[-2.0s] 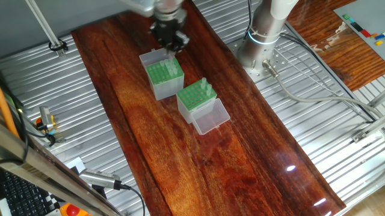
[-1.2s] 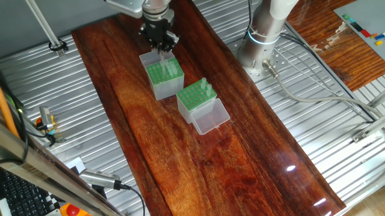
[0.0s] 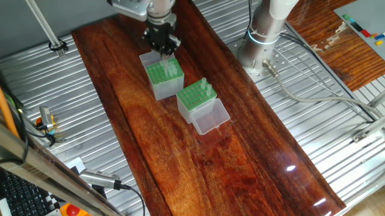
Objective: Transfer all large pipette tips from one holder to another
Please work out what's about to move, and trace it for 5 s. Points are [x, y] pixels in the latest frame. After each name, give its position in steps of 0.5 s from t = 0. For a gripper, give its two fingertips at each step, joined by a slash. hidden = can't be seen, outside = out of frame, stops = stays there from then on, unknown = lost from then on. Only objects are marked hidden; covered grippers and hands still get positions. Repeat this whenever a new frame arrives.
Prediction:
clear pipette tip: [167, 68] [167, 77] [167, 81] stops
gripper: [165, 57]/[163, 56] [166, 63]/[163, 62] [172, 64]/[162, 60] [188, 69]/[179, 64] [188, 69]/[178, 66] [204, 85]/[193, 81] [205, 85]/[195, 81] [211, 95]/[201, 92] [214, 92]/[204, 89] [214, 93]/[204, 90] [211, 93]/[206, 91]

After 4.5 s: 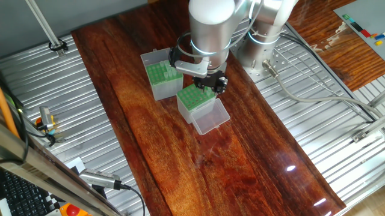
clear pipette tip: [208, 95] [206, 95] [205, 96] [203, 98] [201, 96] [200, 92] [200, 88] [199, 84] [197, 80] [192, 75] [184, 68]
clear tip box with green rack: [202, 106] [200, 107] [199, 107] [196, 110] stops
gripper: [214, 93]/[204, 90] [211, 93]/[206, 91] [207, 92]/[205, 91] [205, 93]/[203, 92] [203, 89]/[201, 88] [201, 82]/[199, 81] [202, 78]/[199, 77] [198, 74]/[196, 73] [196, 67]/[193, 66] [196, 67]/[193, 66] [182, 54]/[179, 54]

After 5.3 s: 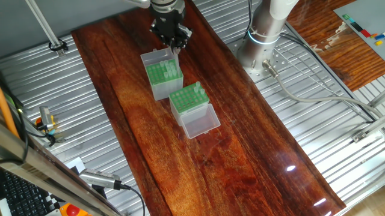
clear pipette tip: [177, 62] [176, 60] [172, 52] [170, 52] [168, 53] [166, 56] [165, 58] [164, 58] [165, 59] [166, 63] [166, 67]
gripper: [177, 51]/[174, 50] [174, 45]/[171, 44] [169, 41]/[166, 40] [169, 41]/[166, 40] [166, 43]/[164, 42] [165, 46]/[162, 45] [163, 48]/[161, 47] [163, 48]/[161, 47] [165, 48]/[162, 47] [166, 53]/[163, 52] [167, 55]/[164, 54]

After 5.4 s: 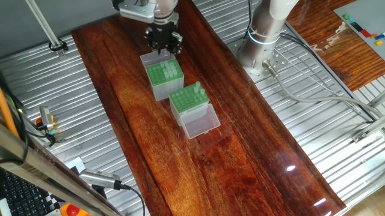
gripper: [170, 55]/[161, 53] [174, 59]/[164, 56] [189, 68]/[178, 64] [189, 70]/[179, 65] [197, 82]/[187, 78] [201, 86]/[192, 80] [201, 89]/[193, 83] [204, 91]/[195, 86] [202, 90]/[198, 87] [208, 86]/[204, 83] [206, 90]/[202, 87]

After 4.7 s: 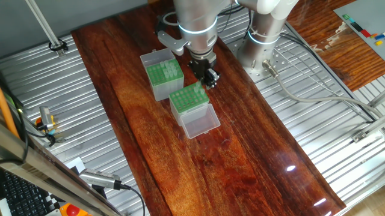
clear pipette tip: [202, 98] [202, 98] [202, 98] [201, 98] [201, 97] [200, 93] [200, 87] [200, 82] [200, 76] [201, 72] [199, 71]
gripper: [208, 87]/[204, 84] [206, 90]/[202, 87] [205, 92]/[201, 89] [204, 91]/[202, 90] [203, 89]/[201, 87] [201, 82]/[200, 81] [201, 76]/[199, 75] [201, 71]/[199, 70] [201, 64]/[199, 63] [204, 60]/[202, 59] [203, 60]/[201, 59]

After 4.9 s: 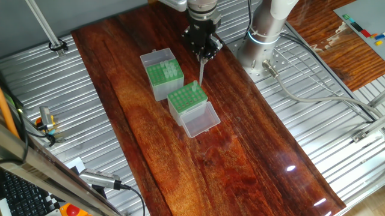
clear pipette tip: [202, 71] [189, 70] [182, 66] [175, 53] [171, 52] [167, 50] [164, 50] [165, 51] [165, 53] [165, 54] [166, 56]
gripper: [204, 60]/[202, 59] [187, 57]/[185, 56] [183, 56]/[180, 55] [174, 40]/[172, 39] [172, 33]/[170, 33] [167, 38]/[165, 37] [165, 38]/[163, 37] [165, 40]/[163, 39] [166, 42]/[164, 41] [166, 44]/[164, 43] [167, 46]/[165, 46]

